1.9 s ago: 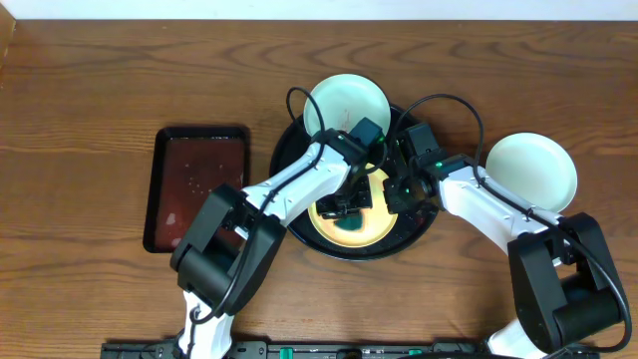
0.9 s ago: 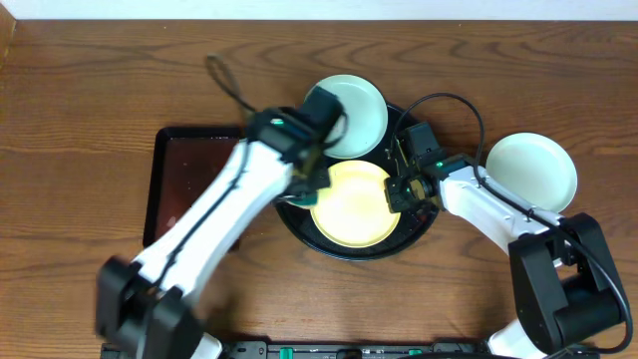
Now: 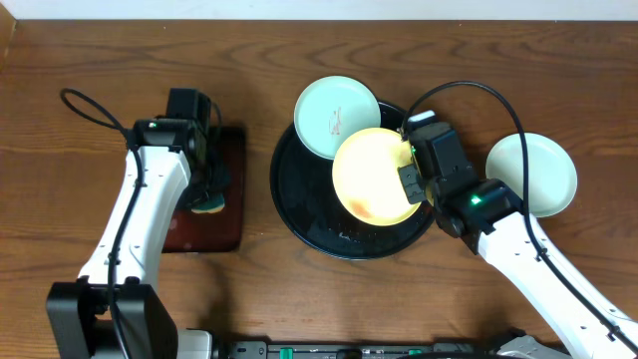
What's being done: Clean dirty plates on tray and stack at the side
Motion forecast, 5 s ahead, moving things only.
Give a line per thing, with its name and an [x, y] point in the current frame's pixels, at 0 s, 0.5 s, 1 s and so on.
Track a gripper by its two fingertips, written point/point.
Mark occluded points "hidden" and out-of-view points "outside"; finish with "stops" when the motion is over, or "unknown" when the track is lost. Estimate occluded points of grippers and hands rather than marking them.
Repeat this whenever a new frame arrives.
yellow plate: [378, 177] [373, 178] [373, 177] [377, 173] [375, 169] [376, 168] [378, 164] [379, 161] [389, 163] [445, 133] [519, 165]
robot's right gripper: [420, 158]/[420, 158] [403, 160]/[403, 160] [400, 161]/[400, 161] [403, 160]/[403, 160] [400, 156]/[400, 156] [399, 155]/[399, 155] [398, 154]/[398, 154] [397, 144]/[397, 144] [398, 155]/[398, 155] [499, 137]/[499, 137] [576, 191]/[576, 191]

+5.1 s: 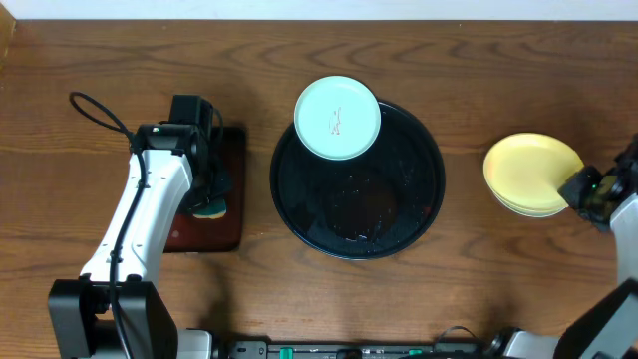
pale mint plate: [337, 118] [337, 118] [337, 118] [338, 119] [342, 131] [346, 142] [346, 144] [348, 161] [363, 187] [366, 191] [366, 191]
green and yellow sponge: [210, 199] [211, 199] [211, 199] [211, 200] [211, 201] [212, 200] [214, 195] [214, 196] [214, 196] [215, 199] [219, 212]
robot's left gripper: [204, 200]/[207, 199] [206, 200]/[208, 199] [206, 200]/[209, 199] [206, 200]/[209, 199] [206, 202]/[209, 201] [208, 203]/[211, 202] [211, 193]/[214, 192] [211, 196]/[214, 195] [211, 196]/[214, 195] [213, 191]/[215, 190] [216, 214]/[218, 213]
robot's right gripper: [577, 197]/[577, 197] [505, 136]/[522, 144] [380, 116]/[400, 110] [374, 125]/[385, 124] [393, 143]/[393, 143] [412, 175]/[416, 175] [385, 135]/[402, 131] [387, 151]/[387, 151] [409, 184]/[409, 184] [403, 187]/[412, 186] [402, 188]/[412, 187]

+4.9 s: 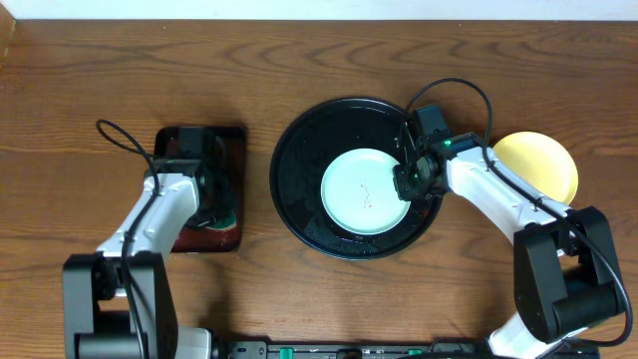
green and yellow sponge: [219, 211] [219, 212] [223, 187] [263, 165] [332, 175] [356, 190] [348, 196] [340, 202] [353, 193] [371, 192] [354, 199]
robot's left gripper: [216, 213]/[219, 212] [219, 214]/[221, 213] [212, 184]/[215, 183] [249, 168]/[252, 167] [338, 184]/[341, 184] [367, 196]/[369, 196] [382, 197]/[384, 197] [346, 209]/[348, 208] [330, 193]/[332, 193] [382, 199]/[384, 198] [348, 203]/[350, 203]
robot's right gripper: [402, 188]/[412, 187] [401, 189]/[414, 187] [398, 184]/[412, 181] [406, 186]/[406, 186] [406, 186]/[406, 186] [406, 186]/[406, 186] [406, 187]/[406, 187] [404, 190]/[404, 190] stops

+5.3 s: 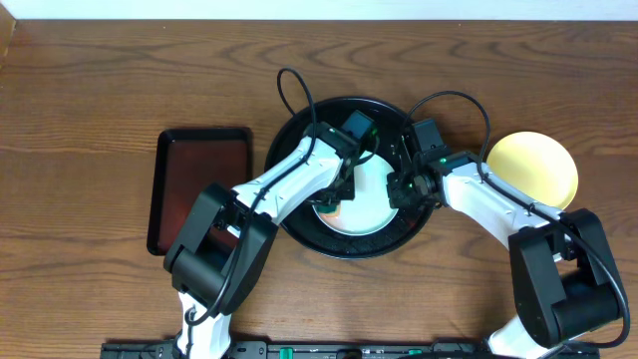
pale mint plate: [356, 192] [356, 192] [364, 189] [376, 169] [371, 169] [369, 163] [370, 161] [370, 161] [372, 160] [375, 158] [379, 155]
green and yellow sponge: [330, 198] [301, 179] [211, 167] [204, 190] [203, 194] stops
robot's left gripper: [319, 197]/[321, 197] [294, 174]/[297, 174] [187, 171]/[190, 169] [196, 195]/[199, 194] stops
robot's right gripper: [398, 194]/[398, 194] [399, 193]/[399, 193] [407, 171]/[407, 171] [413, 147]/[413, 147] [400, 152]/[400, 152] [392, 146]/[392, 146] [394, 145]/[394, 145] [394, 145]/[394, 145] [395, 144]/[395, 144] [396, 144]/[396, 144] [402, 140]/[402, 140]

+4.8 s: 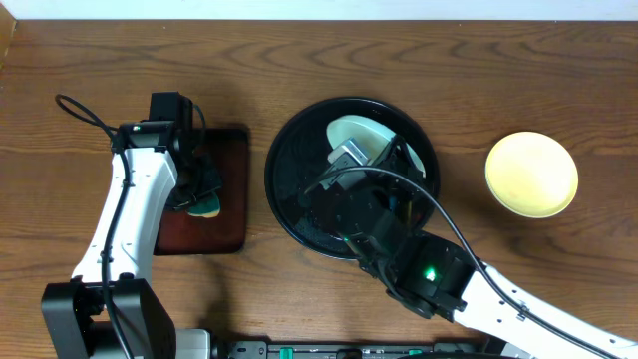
pale mint plate: [377, 156] [383, 154] [438, 139] [508, 146] [535, 170] stops
green and yellow sponge: [204, 197] [204, 197] [204, 197] [204, 197] [204, 197] [213, 204] [217, 207] stops
robot's left gripper: [198, 198]/[201, 197] [198, 198]/[201, 197] [199, 198]/[201, 197] [199, 198]/[201, 197] [199, 198]/[201, 197] [197, 201]/[213, 196] [208, 207]/[226, 201] [184, 210]/[226, 201] stops
robot's right gripper: [398, 139]/[398, 139] [407, 138]/[407, 138] [470, 133]/[470, 133] [573, 171]/[573, 171] [568, 181]/[584, 200] [506, 129]/[532, 134] [431, 171]/[478, 145] [425, 188]/[471, 164] [437, 218]/[487, 191] [449, 239]/[505, 215] [445, 211]/[502, 192]

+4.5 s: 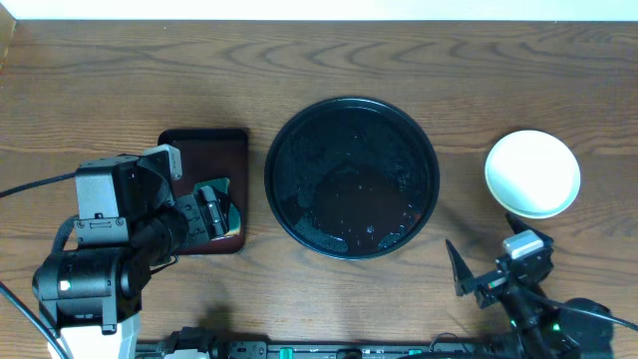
robot's left gripper: [183, 209]/[226, 201] [183, 209]/[226, 201] [183, 209]/[227, 201] [177, 215]/[223, 206] [135, 211]/[192, 211] [161, 198]/[210, 198] [177, 201]/[222, 201] stops
robot's right gripper: [449, 239]/[505, 215] [445, 211]/[502, 192] [441, 216]/[494, 198] stops

